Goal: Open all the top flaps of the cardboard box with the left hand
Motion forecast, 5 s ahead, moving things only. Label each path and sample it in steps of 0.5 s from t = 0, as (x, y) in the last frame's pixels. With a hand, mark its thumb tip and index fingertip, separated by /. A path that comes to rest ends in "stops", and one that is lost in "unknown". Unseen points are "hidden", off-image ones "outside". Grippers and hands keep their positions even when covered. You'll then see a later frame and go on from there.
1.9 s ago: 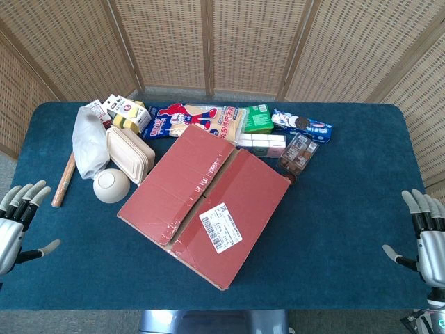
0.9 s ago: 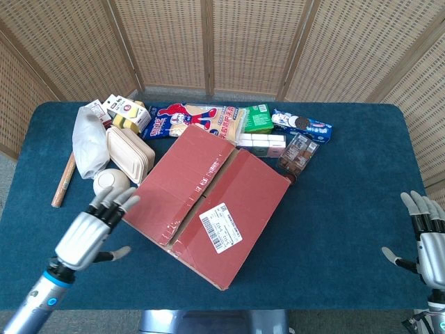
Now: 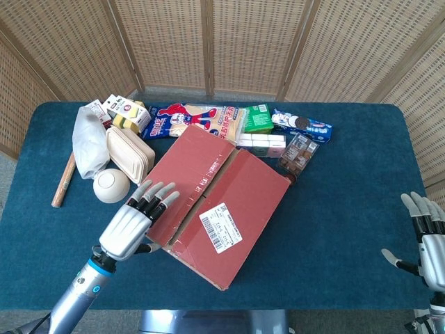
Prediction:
red cardboard box: (204, 205) (204, 205) (204, 205) (204, 205) (204, 205) (204, 205) (204, 205) (204, 205) (204, 205) (199, 200) (186, 191)
left robot hand: (161, 245)/(178, 193) (157, 238)/(175, 184) (130, 223)/(136, 168) (105, 207)/(97, 152) (105, 209)/(96, 155) (143, 235)/(153, 186) (165, 248)/(183, 203) (173, 237)/(188, 193) (151, 223)/(159, 175) (120, 206)/(111, 152) (87, 186)/(69, 133)
right robot hand: (382, 250)/(403, 196) (382, 251)/(402, 196) (380, 253)/(398, 198) (378, 253)/(395, 198) (376, 253)/(392, 197) (376, 253)/(391, 198) (378, 253)/(394, 197) (378, 253)/(394, 198) (377, 254)/(393, 198) (375, 254)/(389, 198) (373, 255)/(387, 200)

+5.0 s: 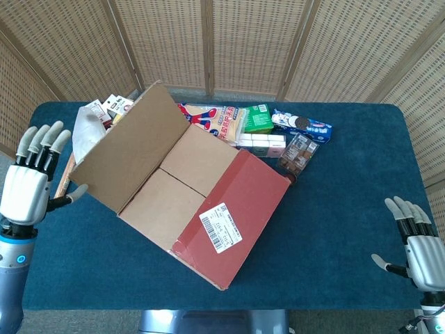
red cardboard box: (186, 191) (190, 196) (189, 195) (188, 194) (188, 194) (188, 194) (188, 194) (189, 194) (190, 194) (189, 195) (194, 197)
left robot hand: (87, 186)/(69, 133) (95, 174)/(85, 121) (124, 203)/(130, 169) (145, 220)/(152, 202) (161, 227)/(170, 211) (178, 228)/(191, 211) (193, 223)/(205, 207) (210, 218)/(222, 203) (231, 219)/(244, 207) (244, 224)/(263, 203) (266, 238)/(296, 212)

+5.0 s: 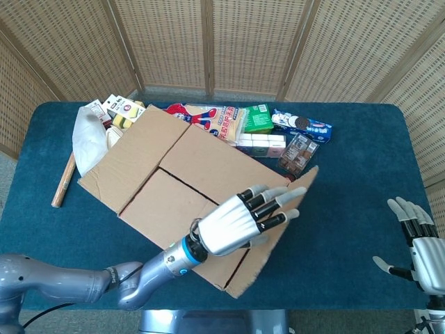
red cardboard box: (194, 197) (208, 207) (202, 204) (201, 203) (201, 203) (201, 203) (201, 203) (201, 203) (204, 198) (209, 190) (205, 198)
left robot hand: (268, 239)/(298, 213) (271, 241)/(305, 216) (234, 224)/(269, 193) (206, 205)/(238, 169) (203, 200)/(234, 165) (206, 197)/(237, 158) (210, 184)/(242, 142) (220, 159)/(252, 117) (234, 134)/(265, 91) (248, 130)/(273, 91) (239, 145)/(268, 103)

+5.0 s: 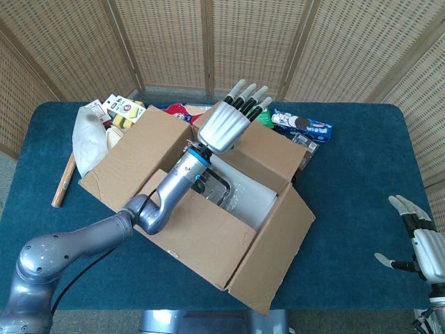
left robot hand: (240, 143)/(270, 99) (220, 174)/(232, 148) (214, 193)/(220, 171) (221, 201)/(221, 181) (223, 203)/(218, 187) (223, 203)/(216, 187) (219, 200)/(211, 184) (211, 200)/(199, 180) (207, 193)/(197, 175) (210, 191)/(200, 174) (204, 193)/(193, 178)
right robot hand: (375, 254)/(390, 197) (372, 256)/(384, 199) (370, 257)/(382, 200) (370, 257)/(381, 200) (369, 257)/(380, 200) (368, 257)/(379, 201) (368, 257)/(378, 201) (366, 259)/(375, 202) (361, 261)/(369, 205) stops

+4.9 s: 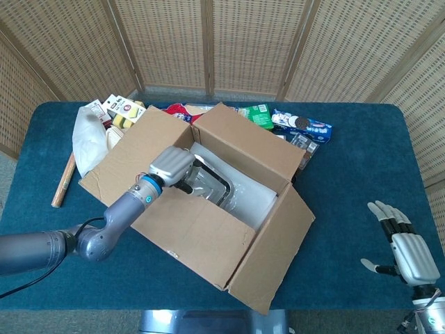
red cardboard box: (205, 198) (205, 198) (205, 198) (205, 198) (205, 198) (205, 198) (205, 198) (202, 197) (200, 199) (199, 200) (198, 203)
left robot hand: (205, 193)/(194, 177) (200, 196)/(187, 182) (197, 198)/(181, 178) (196, 206)/(177, 185) (196, 211)/(173, 193) (191, 216)/(169, 199) (186, 218)/(163, 208) (177, 224)/(154, 217) (173, 219)/(157, 215) (166, 227)/(151, 222) (152, 250)/(143, 243)
right robot hand: (362, 260)/(369, 204) (361, 261)/(368, 205) (359, 263)/(365, 207) (353, 266)/(356, 210) (353, 266)/(356, 210) (353, 266)/(355, 210) (352, 266)/(354, 211) stops

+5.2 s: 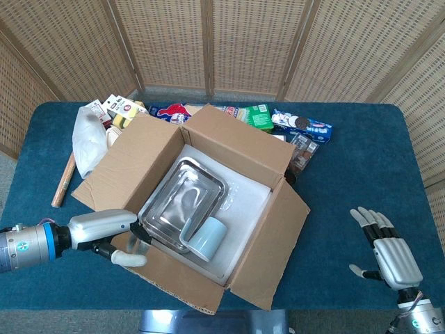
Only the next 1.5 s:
red cardboard box: (197, 205) (194, 210) (192, 214) (192, 215)
left robot hand: (145, 261)/(140, 253) (148, 260)/(139, 254) (147, 257)/(136, 250) (131, 217)/(133, 199)

